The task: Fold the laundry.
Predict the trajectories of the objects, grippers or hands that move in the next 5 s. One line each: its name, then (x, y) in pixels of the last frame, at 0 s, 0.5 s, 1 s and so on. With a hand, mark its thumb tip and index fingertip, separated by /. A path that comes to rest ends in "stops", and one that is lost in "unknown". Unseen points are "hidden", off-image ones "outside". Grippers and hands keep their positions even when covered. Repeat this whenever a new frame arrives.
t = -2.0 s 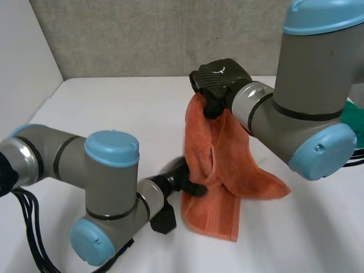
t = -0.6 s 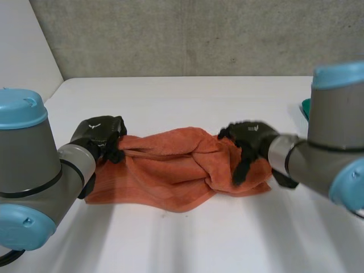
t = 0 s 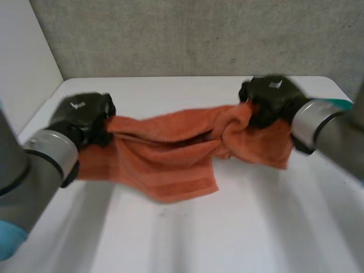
orange towel: (183, 150) (189, 156) (188, 159) (188, 159) (188, 159) (180, 153) (175, 148) (171, 144) (165, 138) (176, 101) (190, 58)
left black robot hand: (107, 140)/(112, 118) (115, 156)/(122, 135) (117, 154)/(123, 135) (117, 154)/(122, 135) (117, 154)/(122, 135) (104, 129)/(108, 108) (106, 111)/(112, 89) (120, 105)/(127, 78) (110, 93)/(115, 64) (97, 63)/(102, 41) (86, 27)/(91, 15)
right black robot hand: (254, 124)/(245, 102) (283, 131)/(268, 95) (268, 181)/(249, 144) (258, 173)/(243, 143) (255, 166)/(242, 138) (272, 138)/(258, 113) (236, 166)/(226, 130) (198, 178)/(197, 136) (239, 141)/(240, 123) outside outside

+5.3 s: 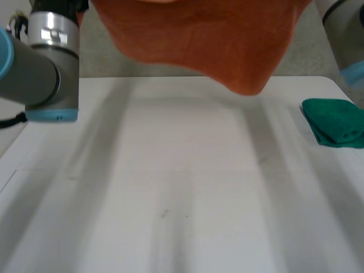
orange towel: (199, 31) (184, 115) (177, 149) (174, 150) (173, 150) (173, 150) (173, 150) (183, 149) (187, 129) (179, 77) (176, 87)
left black robot hand: (80, 6)/(84, 0) (96, 126)/(104, 97) (93, 179)/(101, 146) (77, 186)/(83, 163) (71, 189)/(76, 169) (72, 188)/(77, 169) (73, 187)/(77, 169) (66, 183)/(73, 163) (60, 154)/(69, 133) (60, 92)/(65, 69) (69, 105)/(74, 82)
right black robot hand: outside (253, 187)/(236, 164) (254, 185)/(239, 164) (256, 183)/(245, 164) (272, 189)/(264, 160) (275, 189)/(271, 157) (262, 180)/(259, 162) (296, 175)/(281, 158) (318, 148)/(296, 128) (302, 84)/(288, 62) (286, 98)/(274, 77)

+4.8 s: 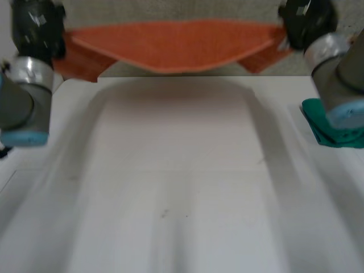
orange towel: (173, 47) (181, 136) (188, 162) (188, 141) (191, 146) (191, 146) (199, 148) (205, 152) (198, 152) (192, 153) (192, 153)
left black robot hand: (60, 55)/(62, 31) (77, 161)/(87, 140) (79, 171)/(93, 153) (99, 123)/(106, 102) (98, 135)/(109, 85) (117, 146)/(118, 93) (115, 148)/(118, 96) (110, 143)/(111, 88) (99, 139)/(99, 84) (92, 137)/(91, 83) (97, 141)/(96, 87)
right black robot hand: (292, 46)/(283, 23) (285, 156)/(269, 138) (302, 168)/(282, 152) (285, 121)/(276, 100) (304, 135)/(292, 90) (288, 171)/(280, 146) (317, 159)/(312, 148) (300, 120)/(289, 102) (261, 126)/(253, 96) (234, 136)/(229, 99) (239, 138)/(236, 116)

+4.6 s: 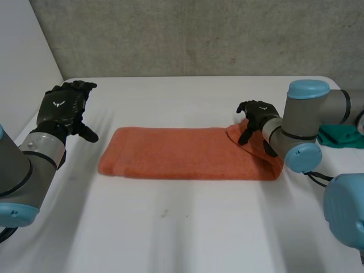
orange towel: (192, 153) (192, 153) (183, 153) (165, 152) (165, 152) (165, 152) (179, 155) (199, 162) (204, 166) (199, 165) (197, 166)
left black robot hand: (96, 140)/(96, 86) (97, 142)/(97, 88) (93, 140)/(92, 85) (86, 134)/(84, 78) (92, 138)/(91, 82) (98, 141)/(98, 86) (101, 143)/(102, 87) (115, 137)/(120, 79) (152, 147)/(161, 90) (174, 159)/(190, 103) (173, 150)/(196, 88)
right black robot hand: (241, 142)/(238, 111) (238, 137)/(236, 118) (197, 145)/(187, 121) (127, 165)/(103, 120) (180, 168)/(164, 131) (219, 177)/(209, 148) (238, 175)/(231, 152) (240, 161)/(229, 141) (230, 156)/(214, 122) (230, 170)/(215, 124) (221, 187)/(205, 138)

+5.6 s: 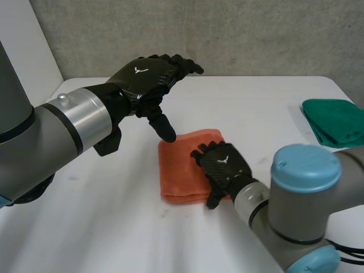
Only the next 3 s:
orange towel: (195, 166) (197, 161) (199, 156) (262, 121) (320, 97) (343, 99) (347, 110)
left black robot hand: (172, 139)/(202, 71) (173, 142)/(202, 75) (173, 144)/(201, 78) (174, 148)/(201, 84) (174, 153)/(200, 91) (173, 152)/(199, 90) (172, 147)/(196, 85)
right black robot hand: (210, 206)/(193, 155) (208, 194)/(193, 154) (206, 182)/(192, 153) (270, 132)/(257, 107) (331, 101)/(320, 79) outside outside

